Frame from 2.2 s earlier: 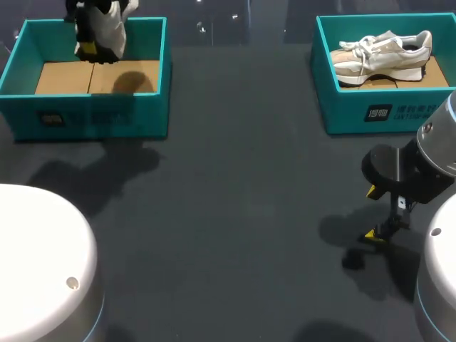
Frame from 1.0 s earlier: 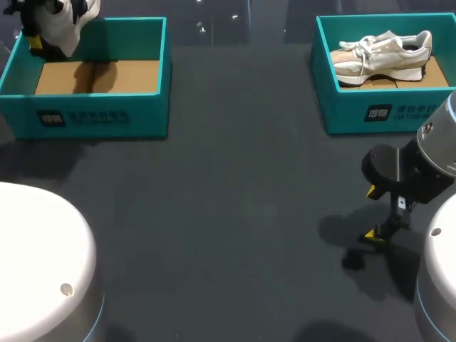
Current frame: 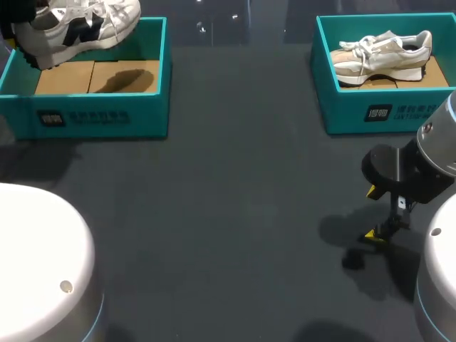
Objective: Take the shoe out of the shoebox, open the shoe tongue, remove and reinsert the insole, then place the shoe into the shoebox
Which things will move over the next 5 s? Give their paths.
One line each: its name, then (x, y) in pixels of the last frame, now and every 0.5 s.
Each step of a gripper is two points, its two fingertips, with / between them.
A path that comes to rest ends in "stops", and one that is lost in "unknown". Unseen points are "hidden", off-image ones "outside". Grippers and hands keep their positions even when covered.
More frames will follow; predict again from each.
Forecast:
white and black sneaker: (76, 28) (78, 40) (82, 59) (89, 79) (93, 89) (94, 91) stops
robot's left gripper: (21, 47)/(14, 48) (16, 45)/(9, 44) (22, 57)/(16, 56) (32, 79)/(25, 77) (38, 91)/(32, 89) (42, 96)/(36, 95) (44, 101)/(37, 100) (56, 95)/(27, 93) (55, 70)/(18, 69) (30, 46)/outside (29, 50)/outside

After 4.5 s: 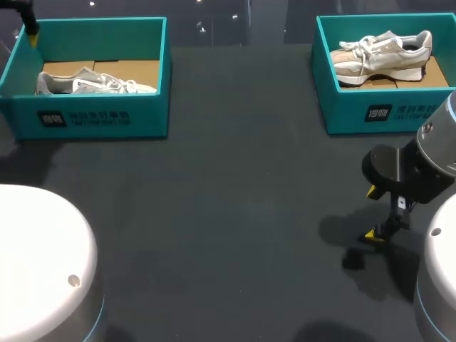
robot's right gripper: (369, 239)/(370, 203) (369, 239)/(370, 203) (372, 238)/(376, 203) (361, 190)/(383, 163) (358, 176)/(383, 149) (357, 149)/(391, 129) (353, 110)/(393, 99) (352, 108)/(391, 98) (362, 83)/(401, 73) (392, 56)/(429, 47) (410, 45)/(447, 42)

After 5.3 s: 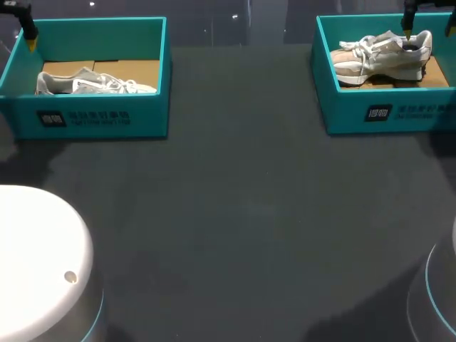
white and beige sneaker: (382, 59) (382, 59) (382, 59) (382, 59) (382, 59) (382, 59) (382, 59) (381, 59) (382, 56) (385, 50) (390, 40)
robot's right gripper: (408, 40)/(443, 37) (408, 35)/(442, 32) (410, 39)/(444, 36) (413, 45)/(442, 42) (413, 50)/(435, 49) (411, 59)/(432, 57) (411, 62)/(431, 61) (416, 61)/(428, 61) (422, 61)/(430, 61) (426, 59)/(432, 59) (437, 47)/(443, 47)

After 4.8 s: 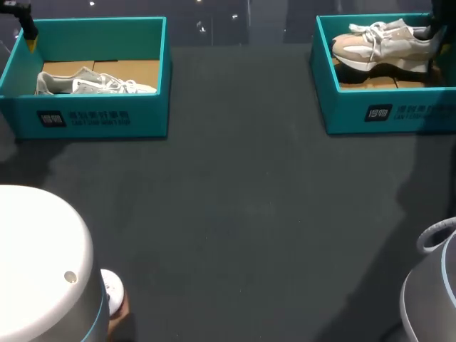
white and beige sneaker: (387, 47) (395, 30) (395, 15) (391, 16) (388, 16) (383, 9) (368, 15) (335, 43) (296, 82) (262, 118) (240, 150)
robot's right gripper: (431, 54)/(438, 54) (444, 35)/(450, 35) (448, 16)/(455, 15) (443, 15)/(451, 14) (441, 16)/(448, 15) outside outside (403, 25)/(412, 23) (354, 83)/(363, 81) (337, 98)/(346, 96) (312, 136)/(321, 135)

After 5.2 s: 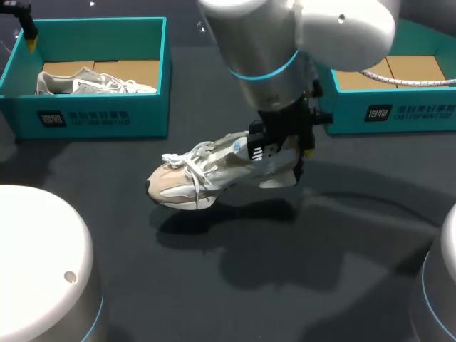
white and beige sneaker: (226, 170) (222, 182) (230, 215) (238, 222) (245, 223) (248, 224) stops
robot's right gripper: (296, 156)/(304, 155) (291, 170)/(299, 170) (299, 208)/(307, 208) (306, 218)/(314, 218) (310, 218)/(318, 218) (315, 219)/(322, 219) (314, 222)/(322, 222) (303, 221)/(325, 220) (291, 202)/(332, 197) (311, 190)/(350, 185) (339, 191)/(368, 178)

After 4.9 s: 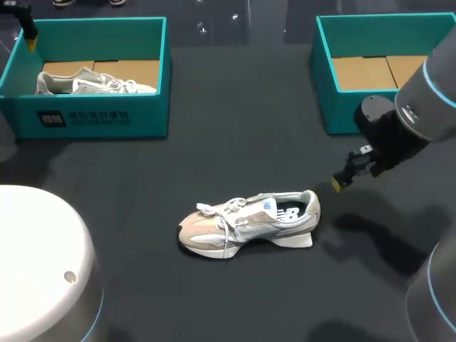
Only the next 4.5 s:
robot's right gripper: (336, 189)/(367, 177) (359, 204)/(370, 185) (388, 220)/(377, 193) (388, 225)/(374, 191) (383, 223)/(372, 189) (377, 227)/(371, 191) (374, 231)/(368, 194) (359, 232)/(353, 197) (338, 234)/(332, 200) (326, 233)/(320, 201)

